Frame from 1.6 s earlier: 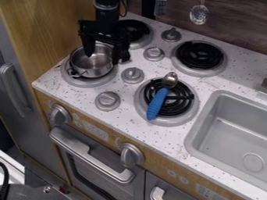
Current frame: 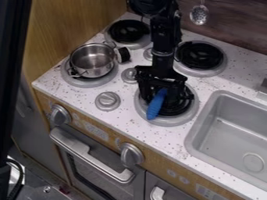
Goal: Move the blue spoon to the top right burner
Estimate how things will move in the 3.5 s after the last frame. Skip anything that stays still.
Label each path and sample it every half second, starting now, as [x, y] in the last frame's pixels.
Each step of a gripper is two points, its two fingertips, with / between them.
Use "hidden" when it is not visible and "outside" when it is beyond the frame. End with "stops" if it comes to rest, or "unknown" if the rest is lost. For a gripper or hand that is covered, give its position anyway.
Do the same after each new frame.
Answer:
blue-handled spoon: [162, 96] [167, 89] [173, 83] [181, 74] [190, 64] [197, 61] [203, 64] [203, 64]
robot gripper: [145, 99]/[172, 106] [154, 92]/[175, 98] [163, 84]/[179, 90] [172, 77]/[185, 82] [182, 69]/[194, 75] [187, 67]/[199, 73] [191, 69]/[205, 77] [163, 58]/[189, 68]

